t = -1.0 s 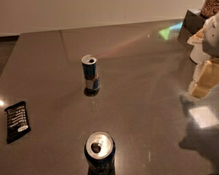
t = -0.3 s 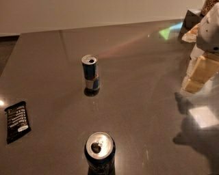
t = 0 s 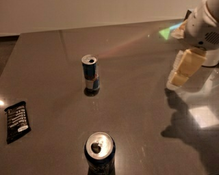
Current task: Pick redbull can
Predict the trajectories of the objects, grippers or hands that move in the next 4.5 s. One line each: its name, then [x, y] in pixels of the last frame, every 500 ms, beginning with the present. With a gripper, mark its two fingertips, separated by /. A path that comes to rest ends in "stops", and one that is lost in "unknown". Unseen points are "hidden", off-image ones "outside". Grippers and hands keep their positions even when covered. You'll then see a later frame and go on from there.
slim blue and silver Red Bull can: [91, 73] [91, 73] [91, 73] [91, 73] [91, 73] [91, 73] [91, 73] [91, 69] [91, 66] [91, 65]
robot gripper: [171, 87]/[173, 35] [145, 81]/[150, 33] [121, 82]/[128, 36] [111, 82]/[119, 39] [101, 82]/[110, 41] [93, 82]/[102, 43] [89, 80]/[98, 44] [90, 70]/[93, 56] [91, 66]/[94, 55] [91, 65]/[94, 53]

